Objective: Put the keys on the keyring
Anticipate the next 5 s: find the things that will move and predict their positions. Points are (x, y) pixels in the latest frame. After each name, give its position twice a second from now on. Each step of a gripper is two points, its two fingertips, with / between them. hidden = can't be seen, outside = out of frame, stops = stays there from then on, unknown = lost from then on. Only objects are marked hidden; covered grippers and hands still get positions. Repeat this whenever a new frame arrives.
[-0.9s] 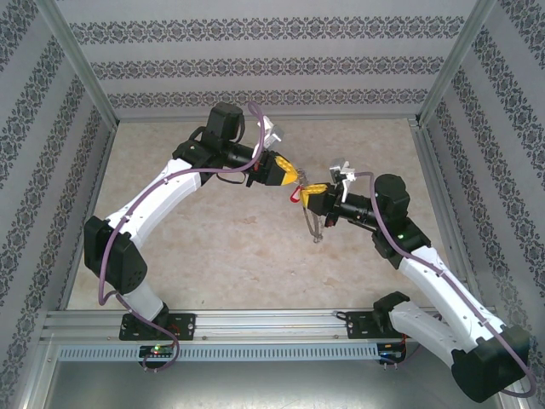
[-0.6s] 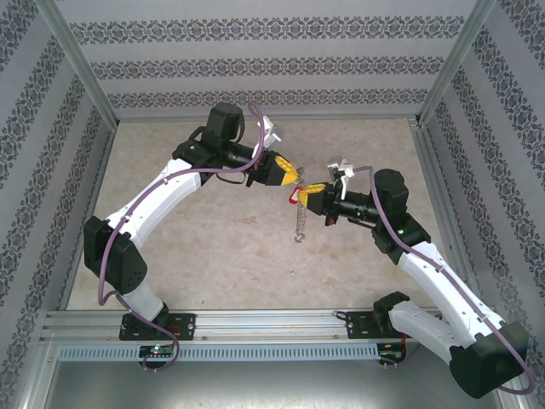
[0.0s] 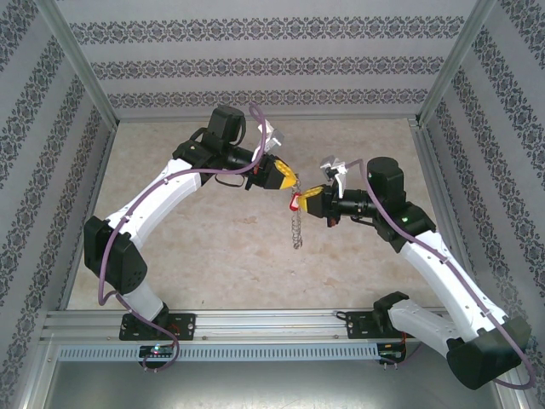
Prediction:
metal plate with keyrings: (296, 212) (292, 213) (294, 218) (289, 198) (286, 207) (285, 207) (289, 202) (289, 205) (288, 205) (282, 193) (275, 181)
key with red tag: (295, 201) (295, 202) (298, 198) (294, 198) (294, 197) (297, 194) (301, 189) (301, 185) (299, 181) (289, 174) (278, 166)
robot's left gripper: (295, 181)/(295, 182) (293, 185)/(293, 185) (293, 184)/(293, 184) (293, 183)/(293, 184) (293, 183)/(293, 183) (294, 181)/(294, 181) (294, 182)/(294, 182) (293, 181)/(293, 181) (293, 178)/(293, 179) (261, 154)/(267, 161) (228, 136)/(241, 141)
robot's right gripper: (298, 200)/(298, 200) (298, 201)/(298, 201) (302, 196)/(302, 196) (295, 197)/(295, 197) (297, 196)/(297, 196) (299, 194)/(299, 193) (303, 187)/(304, 187) (302, 185)/(303, 185) (301, 180)/(301, 179) (292, 170)/(292, 169) (277, 167)/(278, 167)

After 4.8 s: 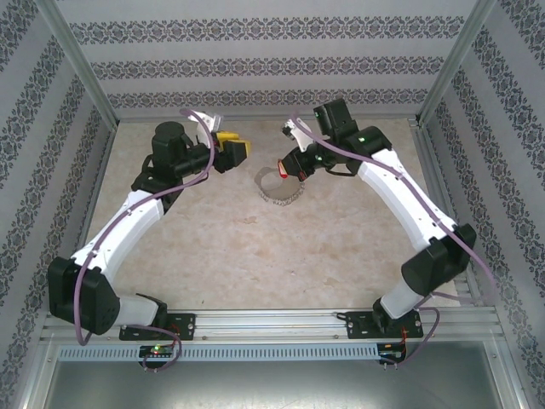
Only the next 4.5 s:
metal plate with keyrings: (279, 186) (268, 173) (264, 169) (270, 177) (276, 189) (276, 195) (277, 199) stops
key with red tag: (283, 170) (272, 160) (273, 158) (293, 172) (302, 193) (301, 206) (293, 219) (290, 225) stops
robot's left gripper: (238, 137)/(249, 144) (226, 137)/(239, 142) (226, 137)/(238, 141) (228, 139)/(241, 143) (230, 140)/(242, 143) (231, 140)/(243, 144) (231, 142)/(245, 145) (225, 134)/(248, 141) (193, 145)/(224, 152) (159, 194)/(190, 195)
robot's right gripper: (283, 167)/(283, 166) (267, 157)/(268, 157) (276, 161)/(277, 161) (293, 169)/(293, 169) (303, 192)/(304, 191) (302, 206)/(302, 205) (294, 224)/(308, 219) (303, 187)/(329, 182) (347, 166)/(378, 168) (363, 192)/(393, 197)

